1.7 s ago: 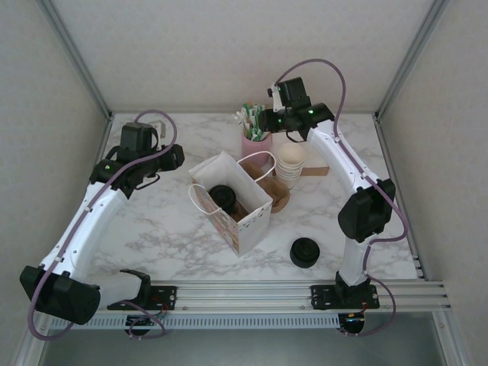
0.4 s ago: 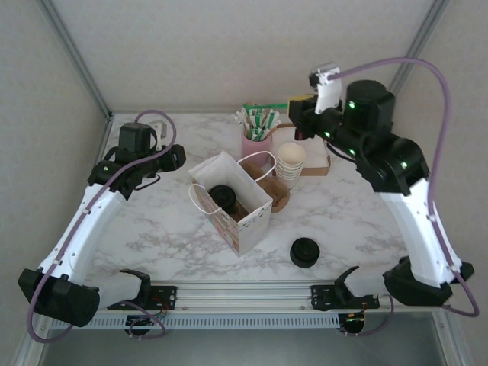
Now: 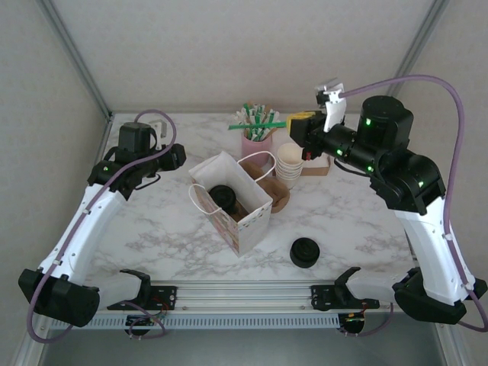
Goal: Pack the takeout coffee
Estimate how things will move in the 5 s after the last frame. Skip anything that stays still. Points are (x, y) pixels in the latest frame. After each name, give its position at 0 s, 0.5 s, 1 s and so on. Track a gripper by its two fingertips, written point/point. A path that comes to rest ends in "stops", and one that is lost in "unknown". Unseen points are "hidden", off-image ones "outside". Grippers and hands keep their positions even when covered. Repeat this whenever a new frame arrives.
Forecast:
green wrapped straw: (261, 125) (247, 174) (241, 193) (240, 201) (241, 205) hidden hidden hidden hidden hidden hidden
robot's right gripper: (286, 121)/(286, 121) (269, 157)/(270, 157) (249, 176)/(249, 176) (241, 184)/(241, 184) (239, 190)/(241, 187) (237, 188)/(242, 182) (250, 172)/(255, 165) (293, 130)/(304, 125) (320, 123)/(331, 124) (309, 132)/(319, 134) (310, 135)/(321, 138)

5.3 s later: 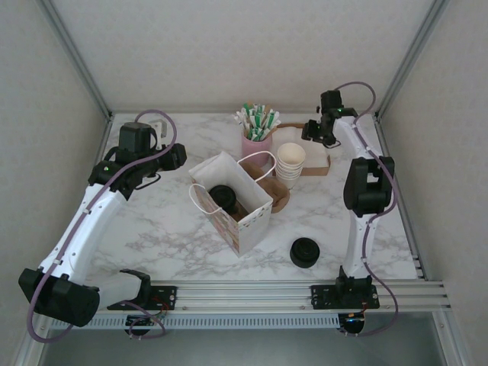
white paper napkin: (300, 147) (300, 147) (301, 146) (302, 139) (313, 121) (297, 104) (248, 124) (223, 156) (221, 170) (221, 176) (221, 181)
robot's right gripper: (306, 137)/(318, 140) (300, 143)/(313, 145) (303, 150)/(308, 150) (307, 142)/(307, 142) (322, 122)/(322, 122) (311, 100)/(311, 100) (257, 122)/(257, 122) (230, 157)/(230, 157) (229, 169)/(229, 169) (229, 173)/(229, 172) (226, 179)/(227, 178)

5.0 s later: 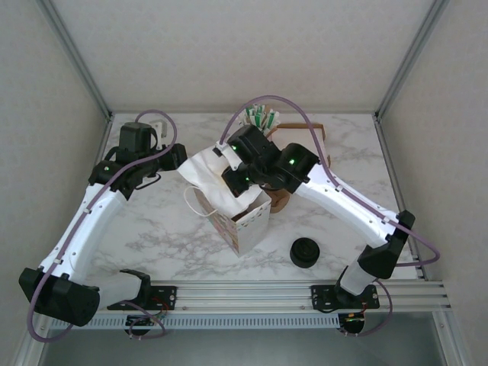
white paper napkin: (221, 181) (226, 189) (230, 192) stops
robot's left gripper: (163, 153)/(178, 150) (163, 153)/(178, 150) (163, 153)/(178, 150) (163, 153)/(178, 150) (163, 154)/(179, 151) (150, 151)/(167, 149) (121, 158)/(151, 147) (123, 167)/(152, 155) (121, 174)/(148, 162) (125, 182)/(152, 172) (123, 183)/(149, 172)
robot's right gripper: (226, 178)/(227, 178) (232, 188)/(232, 187) (232, 194)/(236, 190) (230, 189)/(239, 182) (250, 174)/(265, 162) (286, 153)/(313, 141) (334, 144)/(365, 150) (320, 164)/(349, 168) (320, 170)/(348, 173) stops

